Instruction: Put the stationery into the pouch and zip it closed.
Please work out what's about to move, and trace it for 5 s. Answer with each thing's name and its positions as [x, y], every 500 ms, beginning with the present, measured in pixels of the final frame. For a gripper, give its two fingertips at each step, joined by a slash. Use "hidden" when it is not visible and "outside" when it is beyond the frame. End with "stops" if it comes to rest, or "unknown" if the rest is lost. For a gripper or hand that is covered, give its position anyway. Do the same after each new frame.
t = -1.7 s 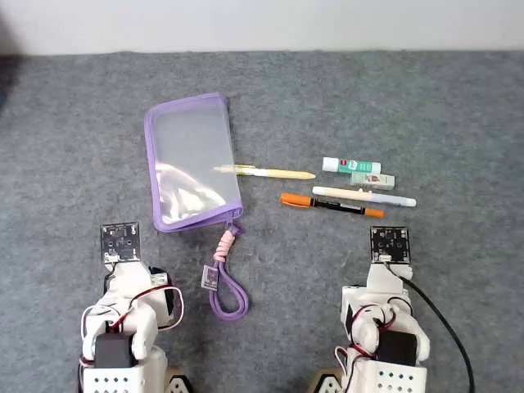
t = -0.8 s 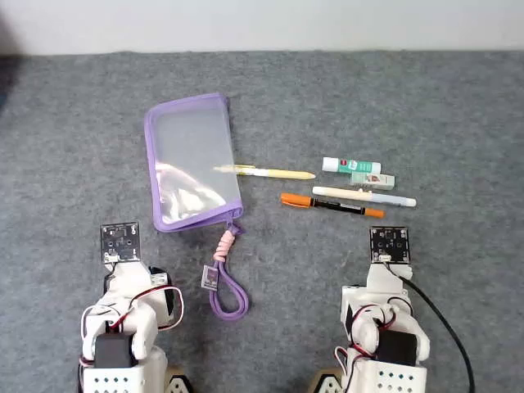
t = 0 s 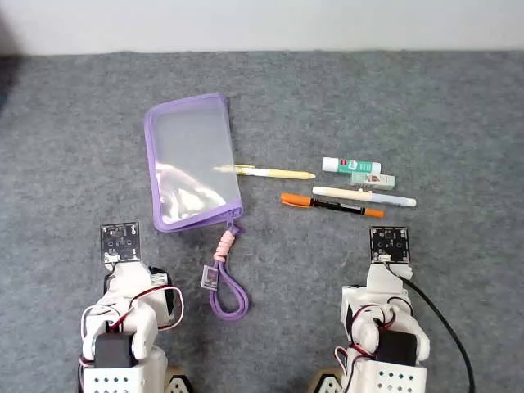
translucent purple zipper pouch: [193, 162] [193, 162] [193, 162] [193, 162] [193, 162] [193, 162] [192, 161] [197, 166] [213, 181] [230, 199] [237, 210]
right gripper: [368, 288]/[378, 288] [329, 272]/[346, 271] [290, 257]/[314, 254] [253, 244]/[283, 241] [227, 247]/[255, 242] [212, 248]/[239, 243] [216, 245]/[236, 242] [229, 238]/[242, 236] [254, 226]/[267, 224] [280, 241]/[294, 239] [282, 246]/[299, 240]

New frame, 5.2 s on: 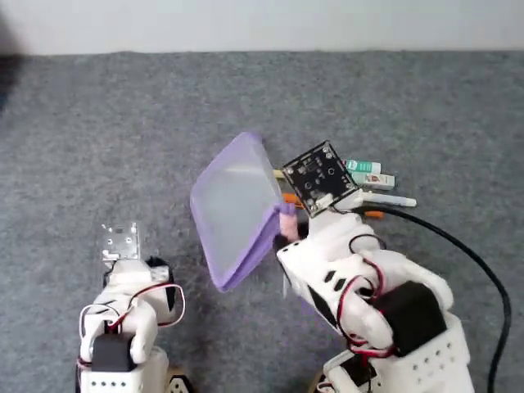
left gripper: [138, 264]/[151, 260] [117, 231]/[150, 227] [97, 207]/[147, 201] [124, 219]/[175, 219] [133, 201]/[181, 203] [172, 208]/[219, 223] [190, 225]/[232, 243] [184, 229]/[199, 235] [177, 229]/[183, 231] stops
right gripper: [278, 239]/[297, 231] [260, 215]/[270, 200] [241, 205]/[246, 183] [220, 247]/[227, 224] [231, 272]/[235, 250] [226, 273]/[228, 248] [240, 290]/[242, 269] [263, 279]/[266, 260] [297, 253]/[304, 236] [315, 244]/[325, 230] [328, 240]/[341, 228]

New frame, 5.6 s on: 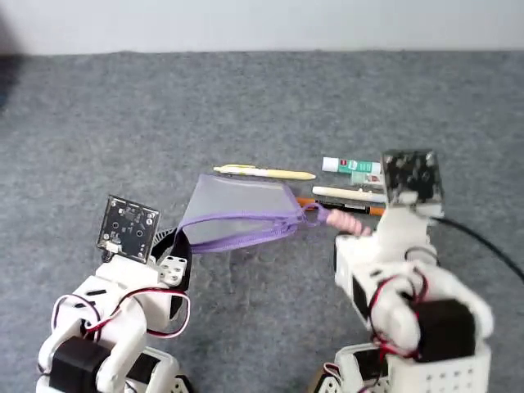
orange and black marker: [335, 206] [335, 206] [335, 205] [335, 205] [336, 205] [337, 211] [339, 217] [341, 224] [351, 231] [360, 237] [326, 223]
cream and lavender pen: [364, 196] [364, 196] [364, 196] [364, 196] [364, 196] [362, 200] [360, 205] [357, 210] [356, 211] [355, 211] hidden
left gripper: [176, 228]/[182, 230] [175, 228]/[181, 230] [175, 228]/[180, 230] [174, 229]/[180, 231] [174, 230]/[180, 232] [174, 230]/[180, 231] [173, 229]/[179, 231] [173, 229]/[179, 230] [173, 229]/[179, 230] [174, 228]/[179, 230] [180, 216]/[187, 217]
right gripper: [344, 236]/[360, 227] [351, 212]/[374, 205] [358, 188]/[388, 183] [345, 189]/[374, 179] [319, 205]/[343, 186] [314, 211]/[333, 193] [315, 215]/[329, 201] [315, 218]/[325, 208] [323, 219]/[333, 210] [334, 214]/[345, 207] [310, 190]/[327, 184]

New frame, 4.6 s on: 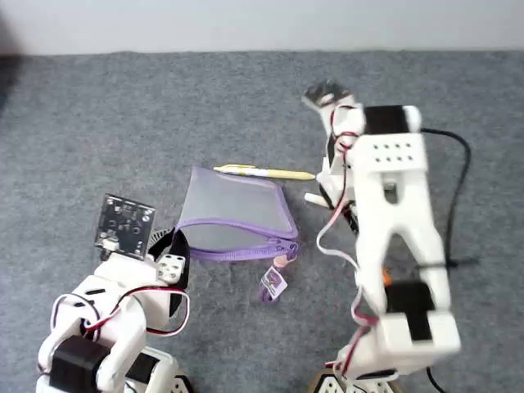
translucent purple zipper pouch: [236, 215] [242, 215] [248, 212] [250, 210] [252, 208] stops
orange and black marker: [360, 236] [317, 219] [263, 151] [249, 170] [234, 188] [223, 202] stops
cream and lavender pen: [355, 211] hidden hidden hidden hidden [355, 211] [355, 211] [355, 211] [355, 211] [356, 215] [361, 230]
left gripper: [174, 228]/[179, 229] [182, 213]/[188, 214] [191, 213]/[197, 214] [192, 209]/[199, 211] [194, 205]/[200, 207] stops
right gripper: [337, 210]/[349, 202] [304, 185]/[321, 179] [253, 115]/[276, 110] [271, 139]/[297, 131] [289, 163]/[319, 153] [313, 185]/[345, 174] [348, 203]/[379, 189] [338, 214]/[362, 194] [329, 212]/[350, 191] [329, 213]/[345, 198] [332, 213]/[343, 204]

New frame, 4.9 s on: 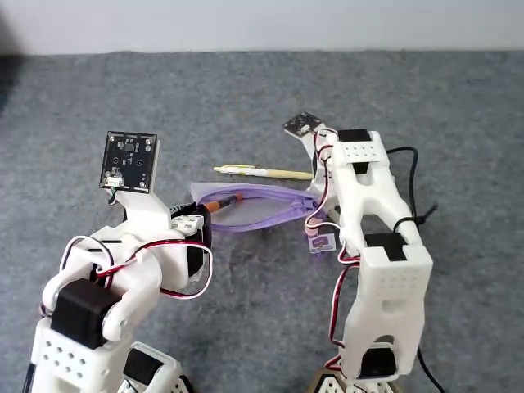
translucent purple zipper pouch: [254, 206] [254, 206] [254, 203] [255, 198] [255, 195] stops
cream and lavender pen: [359, 229] [365, 231] [334, 199] [294, 160] [258, 126] [252, 149] [252, 178] [243, 198] stops
left gripper: [195, 202]/[201, 205] [195, 202]/[201, 205] [196, 198]/[203, 200] [198, 192]/[204, 194] [199, 188]/[206, 189] [199, 188]/[206, 189] [199, 188]/[206, 189] [199, 188]/[206, 189] [197, 187]/[203, 188] stops
right gripper: [330, 214]/[341, 205] [339, 206]/[351, 198] [313, 171]/[328, 164] [278, 128]/[297, 123] [247, 93]/[269, 88] [238, 126]/[257, 120] [246, 165]/[266, 155] [282, 171]/[301, 160] [309, 178]/[331, 162] [336, 185]/[360, 165] [346, 184]/[369, 163]

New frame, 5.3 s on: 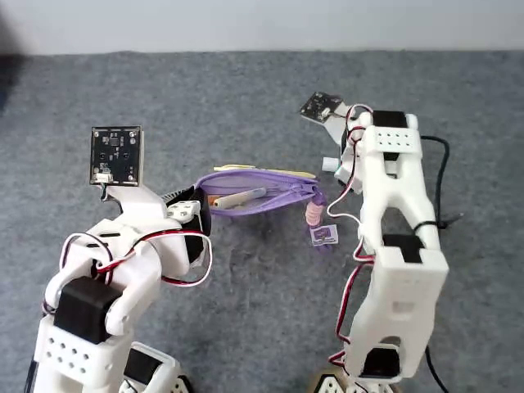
orange and black marker: [226, 198] [226, 198] [226, 198] [226, 198] [226, 198] [226, 198] [226, 198] [225, 198] [224, 197] [223, 193] [220, 188]
green and white glue stick: [351, 165] [345, 175] [349, 167] [366, 131] [382, 146] [343, 192] [292, 170] [262, 178] [244, 187] [262, 192] [255, 192]
right gripper: [345, 181]/[366, 160] [338, 183]/[350, 166] [338, 172]/[351, 158] [353, 138]/[368, 123] [370, 154]/[388, 140] [330, 201]/[353, 191] [275, 174]/[304, 164] [247, 182]/[272, 170] [230, 191]/[254, 174] [258, 194]/[287, 172] [296, 182]/[312, 173]

